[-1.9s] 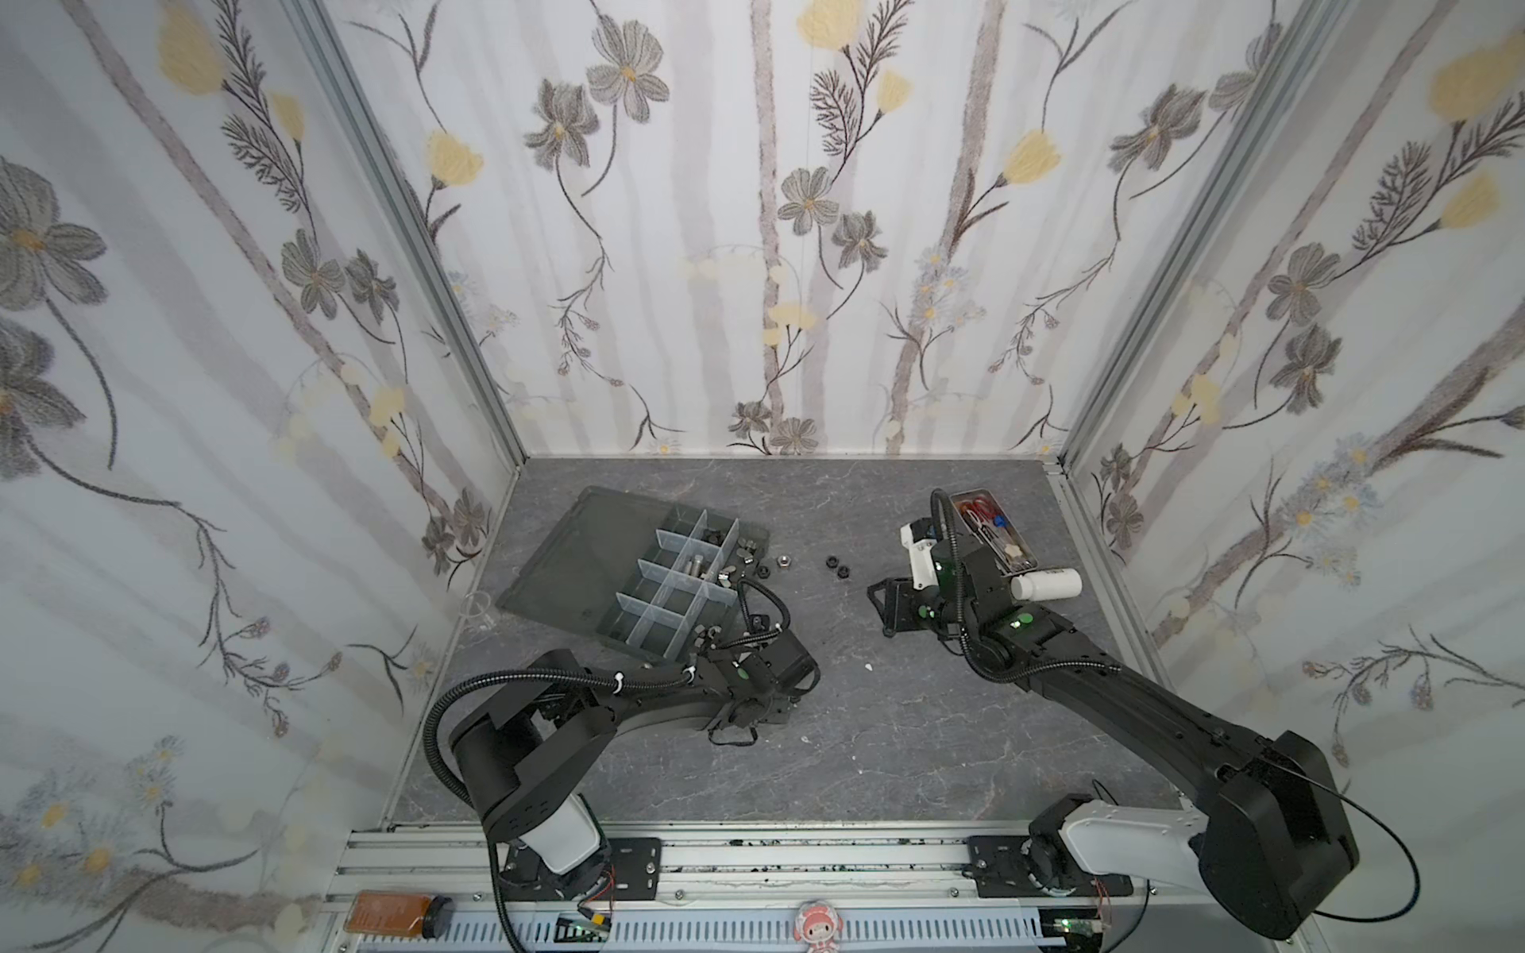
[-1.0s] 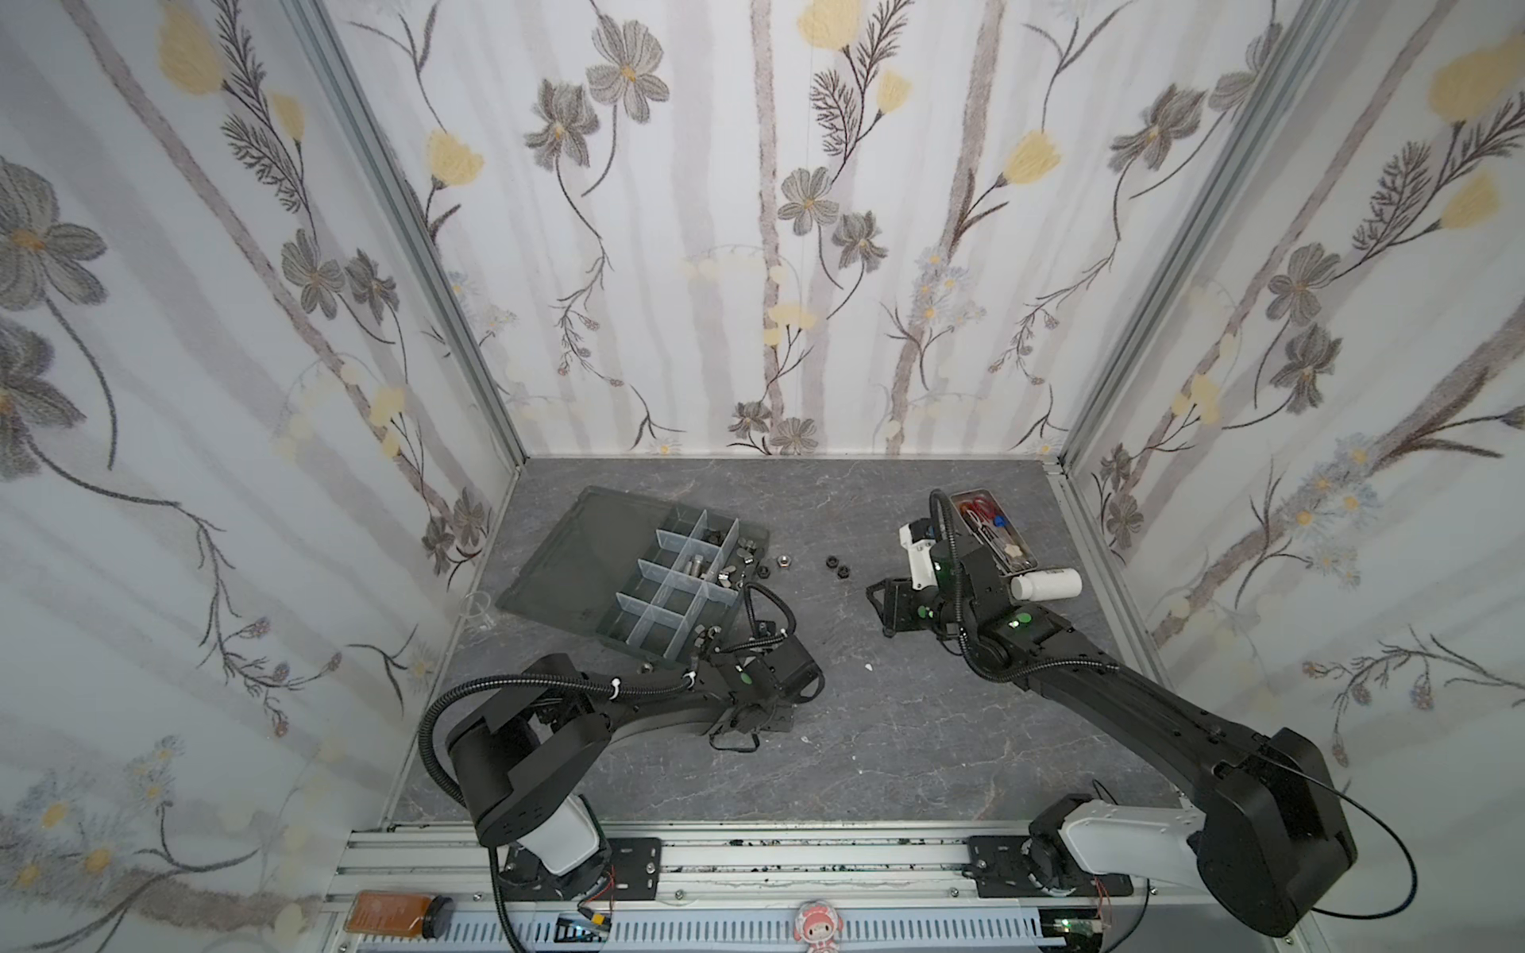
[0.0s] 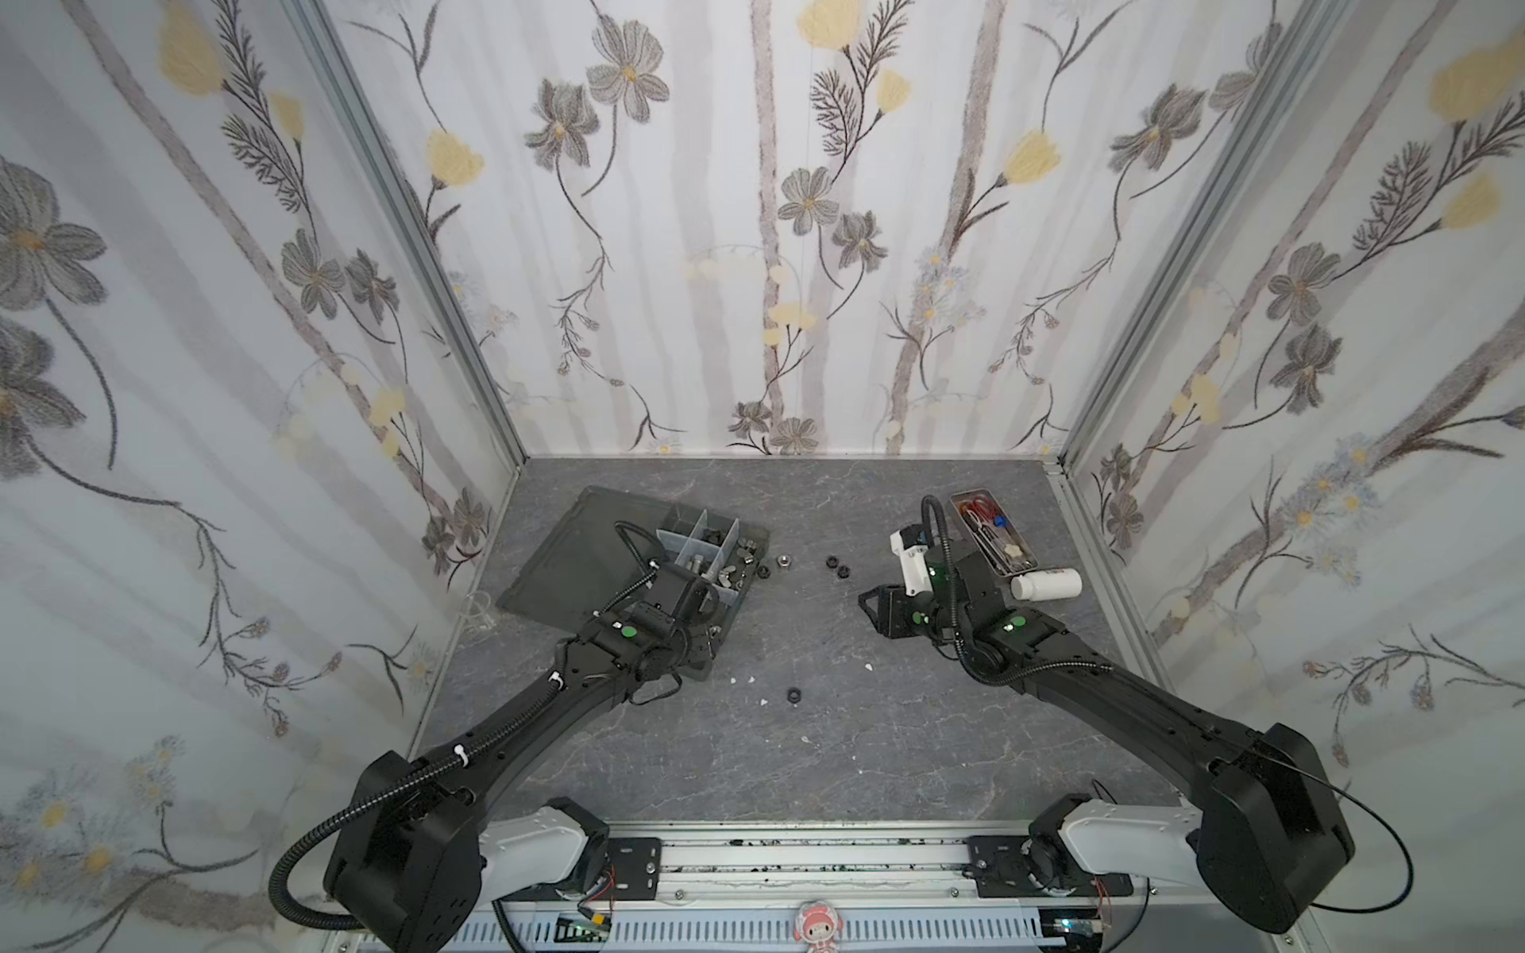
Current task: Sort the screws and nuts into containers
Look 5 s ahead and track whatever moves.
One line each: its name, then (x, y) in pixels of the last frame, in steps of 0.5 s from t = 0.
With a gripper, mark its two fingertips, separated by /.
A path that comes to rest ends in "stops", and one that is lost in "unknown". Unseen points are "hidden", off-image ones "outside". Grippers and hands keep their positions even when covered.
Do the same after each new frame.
left gripper: (701, 650)/(708, 658) (708, 612)/(715, 620) (707, 601)/(717, 613) (706, 594)/(717, 614) (695, 592)/(712, 623) (683, 596)/(703, 635) (676, 599)/(698, 641) stops
right gripper: (874, 629)/(860, 598) (869, 632)/(855, 604) (865, 633)/(853, 606) (853, 627)/(841, 600) (823, 604)/(812, 577) (791, 584)/(784, 557) (769, 578)/(764, 553) stops

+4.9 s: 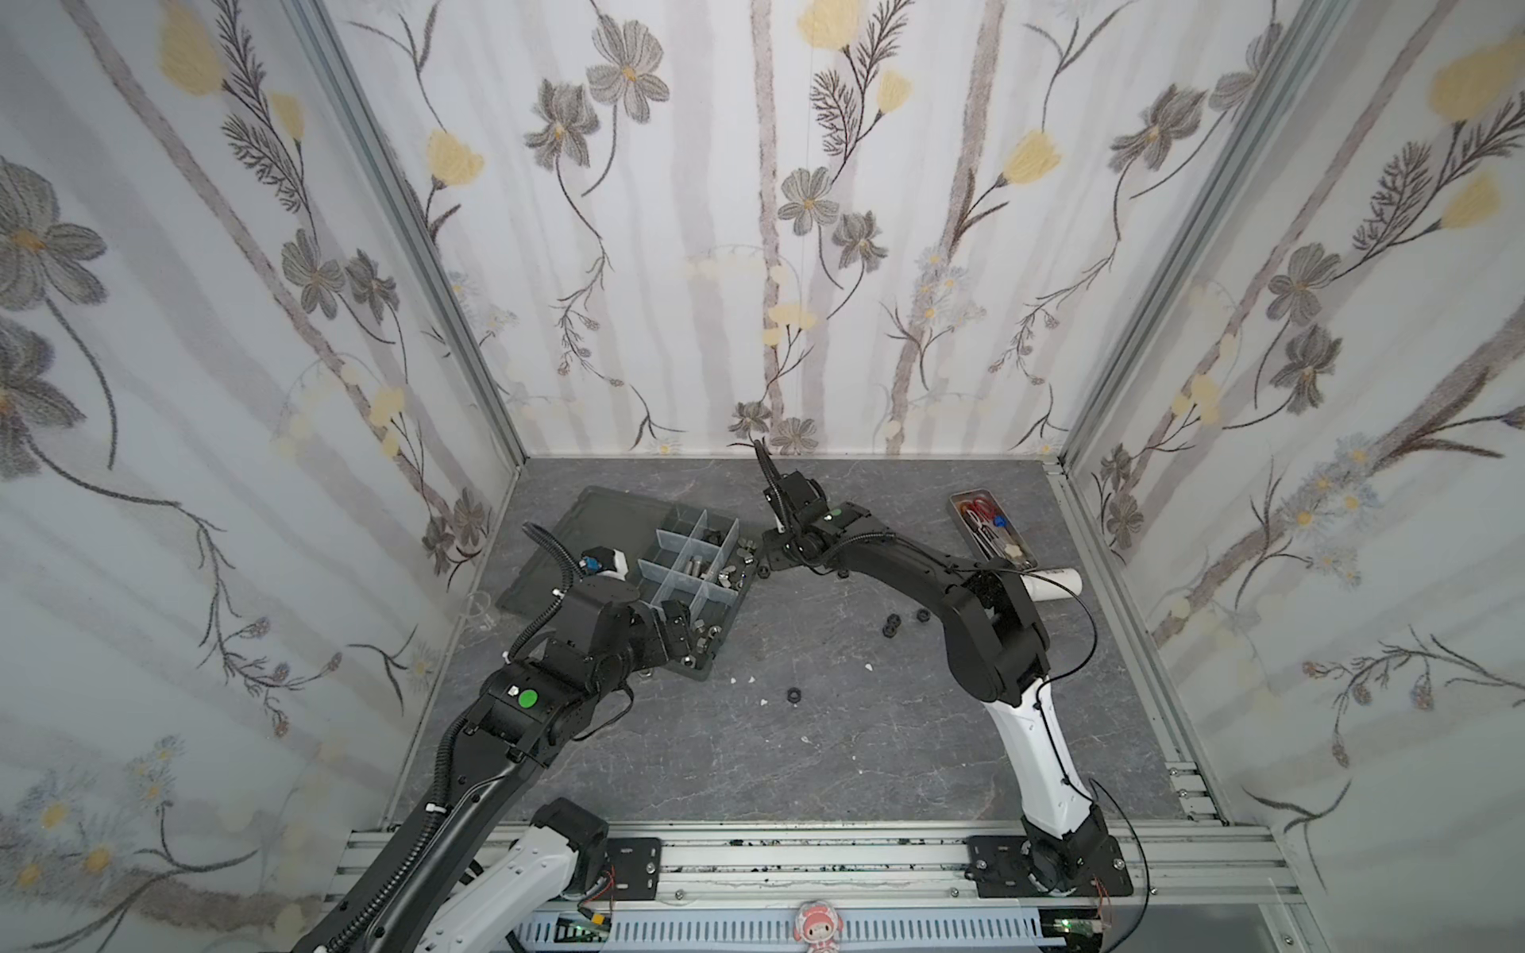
left gripper: (670, 603)/(691, 646) (666, 603)/(687, 646) (659, 610)/(681, 651) (656, 626)/(677, 662) (653, 638)/(674, 670) (648, 658)/(665, 682) (646, 672)/(662, 689) (649, 671)/(663, 685) (653, 664)/(666, 677) stops
right gripper: (760, 569)/(758, 560) (764, 585)/(760, 574) (731, 627)/(726, 617) (703, 630)/(698, 621) (703, 631)/(698, 622) (705, 631)/(698, 616) (736, 625)/(728, 606) (769, 627)/(757, 603) (780, 627)/(766, 603) (790, 627)/(775, 602) (798, 627)/(784, 599)

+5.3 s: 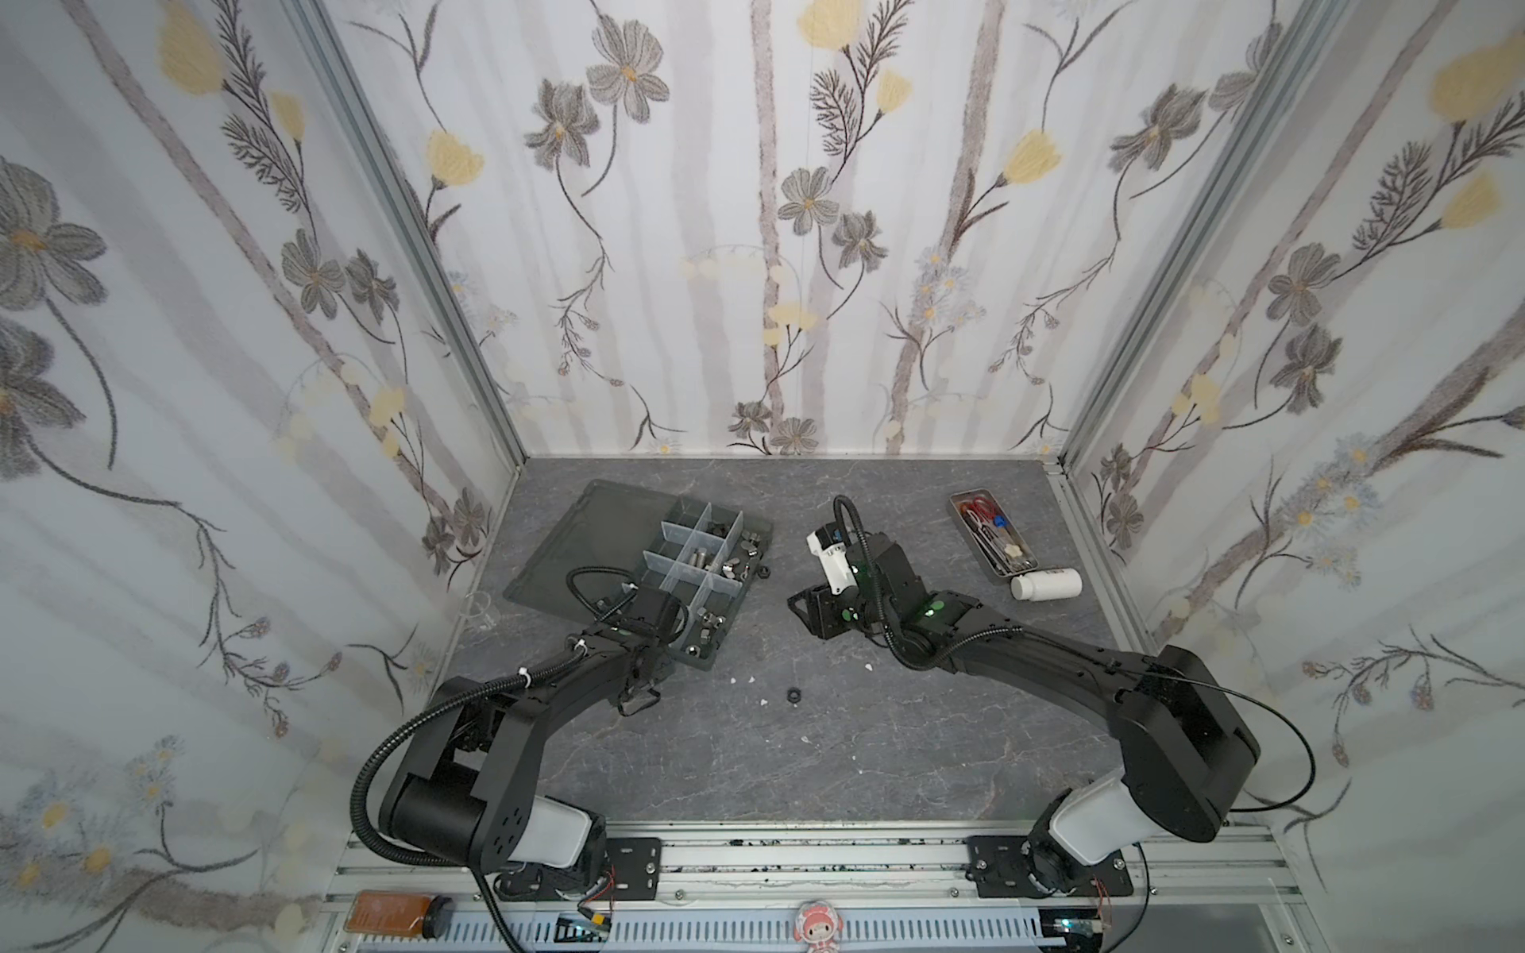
left gripper: (660, 662)/(670, 672) (677, 646)/(687, 657) (694, 630)/(705, 641) (710, 615)/(722, 627) (722, 608)/(734, 618) (725, 602)/(738, 615) (717, 583)/(732, 607) (698, 570)/(716, 608) (684, 568)/(704, 612) (674, 569)/(696, 615) (671, 568)/(692, 613)
right gripper: (803, 627)/(789, 598) (815, 629)/(801, 600) (827, 632)/(813, 601) (841, 638)/(826, 607) (861, 659)/(846, 625) (865, 668)/(851, 634) (852, 685)/(837, 655) (820, 708)/(807, 681) (798, 718)/(787, 694) (789, 720)/(779, 700) (788, 722)/(779, 707)

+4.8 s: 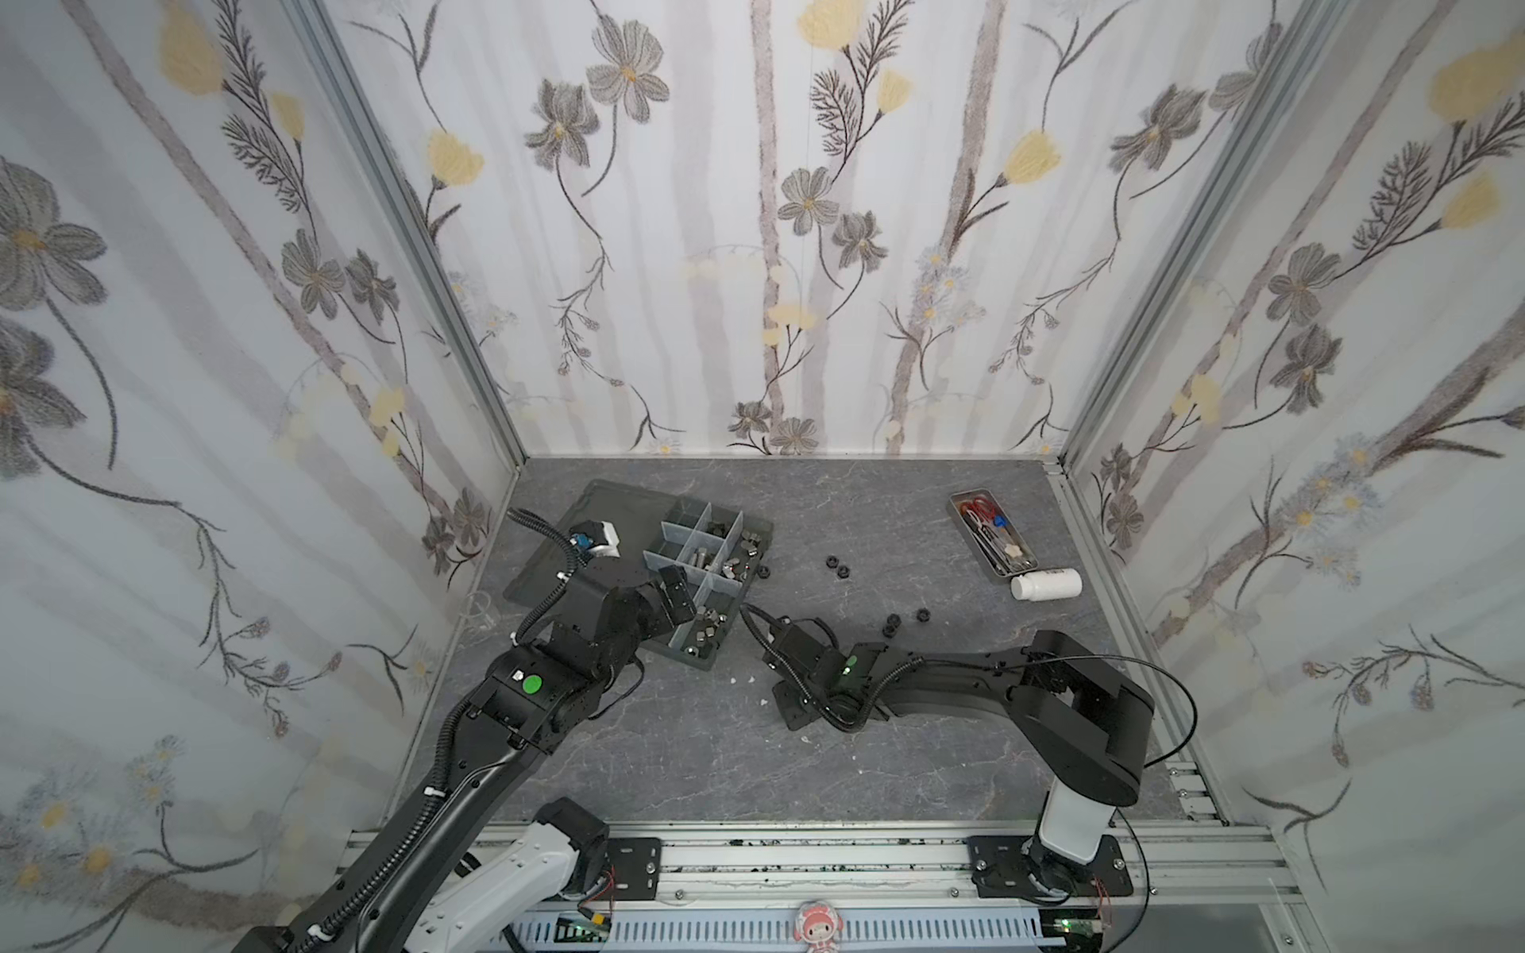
left gripper: (672, 569)/(693, 615) (670, 565)/(691, 610) (660, 562)/(682, 610) (652, 565)/(674, 614) (644, 569)/(666, 618) (636, 572)/(658, 622) (647, 565)/(669, 616) (658, 559)/(679, 611) (698, 556)/(710, 602) (778, 544)/(781, 581) (823, 541)/(824, 567)
right gripper: (789, 722)/(779, 705) (786, 722)/(779, 710) (784, 715)/(777, 703) (746, 685)/(739, 673) (708, 654)/(702, 642) (670, 624)/(665, 612) (681, 614)/(675, 598) (693, 605)/(684, 584) (795, 601)/(780, 574) (884, 627)/(871, 594) (908, 653)/(896, 619)

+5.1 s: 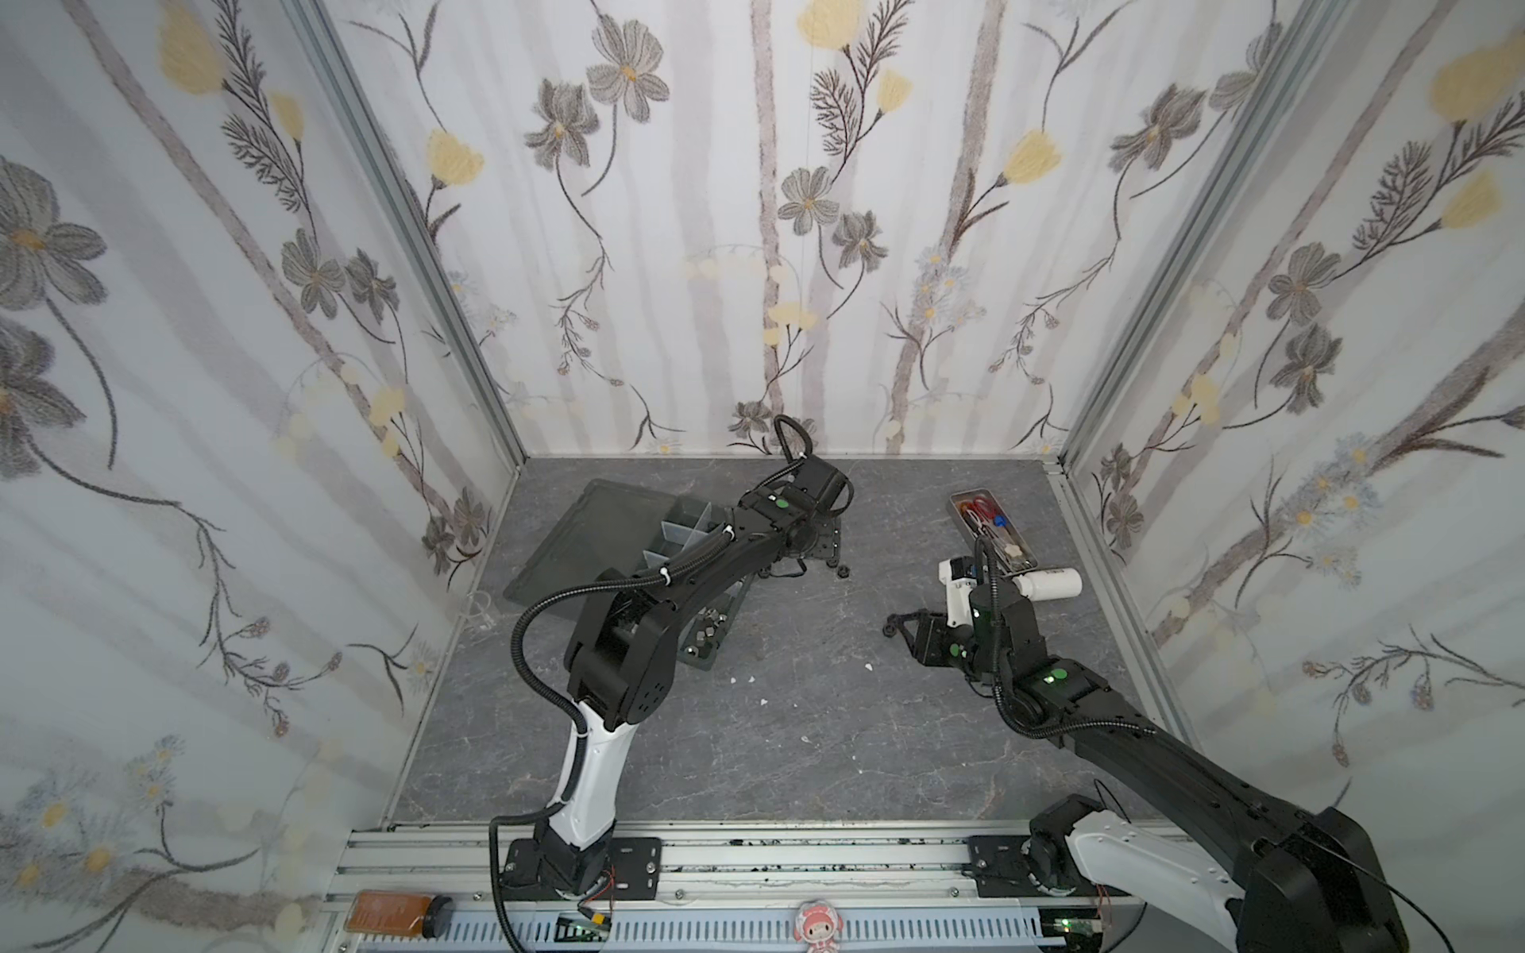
left gripper: (832, 541)/(832, 565) (848, 548)/(846, 567) (843, 555)/(841, 570) (838, 562)/(836, 573) (833, 563)/(831, 573) (827, 561)/(826, 570) (822, 558)/(822, 568) (779, 569)/(782, 579) (691, 612)/(696, 622) (660, 615)/(667, 624) (658, 621)/(667, 631)
right gripper: (913, 658)/(901, 624) (913, 662)/(901, 629) (913, 664)/(900, 630) (913, 666)/(899, 631) (912, 666)/(898, 630) (911, 665)/(898, 629) (911, 663)/(898, 627) (889, 660)/(874, 629) (870, 655)/(855, 624) stops

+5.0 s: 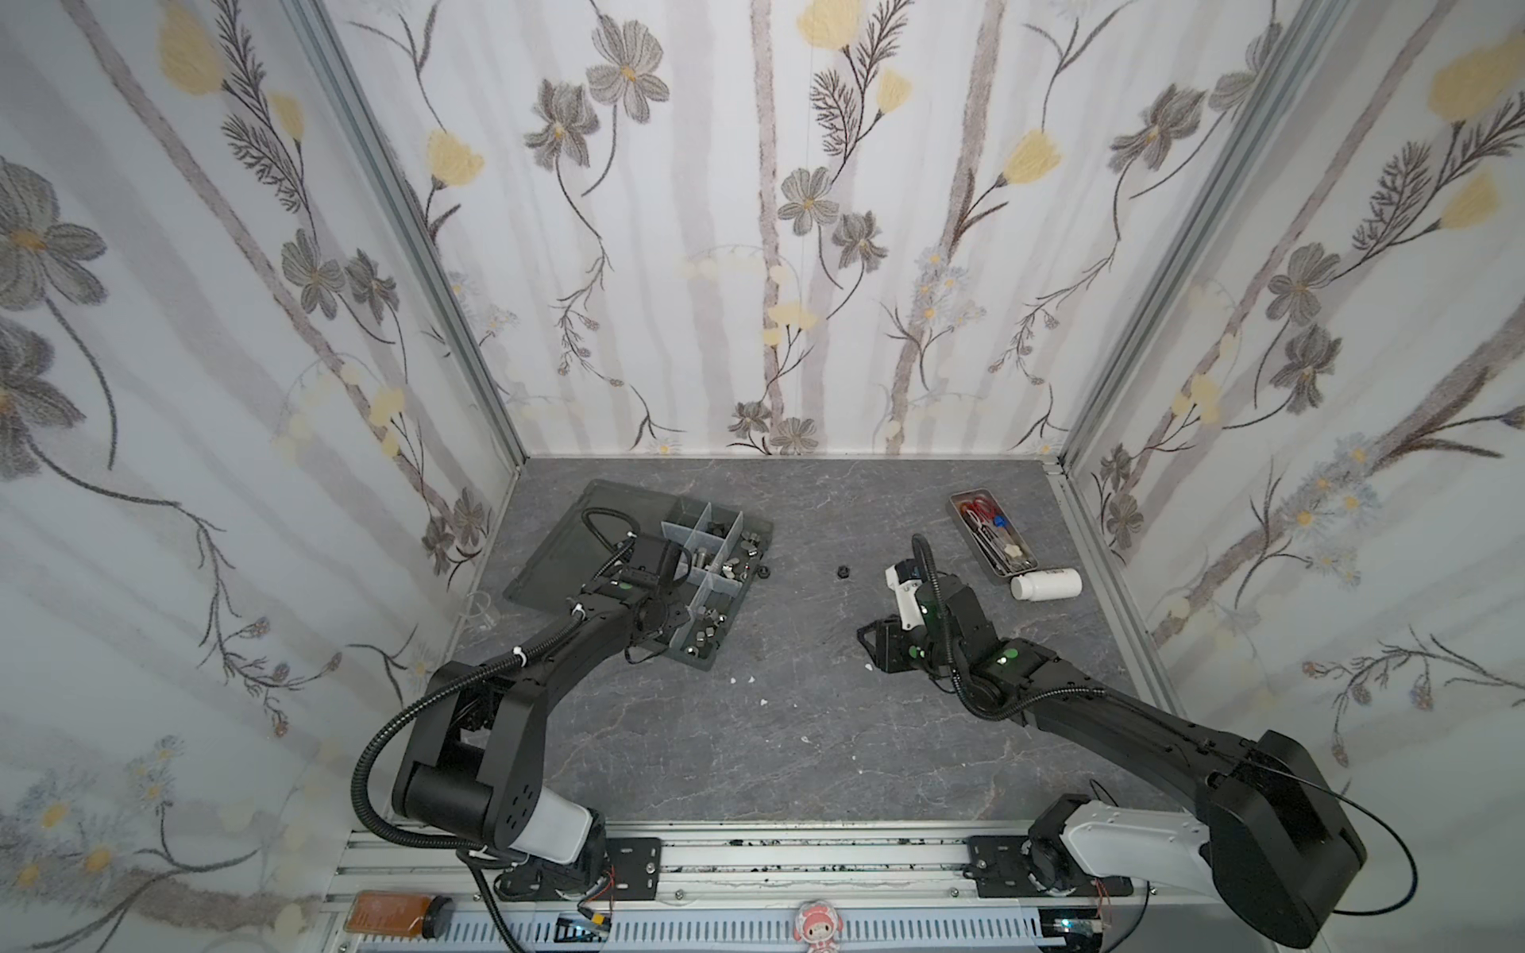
left gripper: (658, 622)/(667, 631) (663, 594)/(675, 621) (669, 569)/(686, 606) (667, 569)/(684, 612) (665, 568)/(682, 612) (663, 568)/(680, 612) (660, 564)/(676, 611) (654, 558)/(670, 608) (646, 565)/(664, 617) (638, 575)/(657, 627) (636, 579)/(655, 631)
right gripper: (872, 662)/(858, 631) (854, 632)/(842, 606) (831, 606)/(827, 578) (829, 591)/(824, 569) (829, 586)/(825, 568) (829, 581)/(826, 568) (818, 582)/(815, 571) (794, 590)/(790, 578) (739, 606)/(734, 594) (679, 623)/(674, 611) (658, 636)/(653, 624)

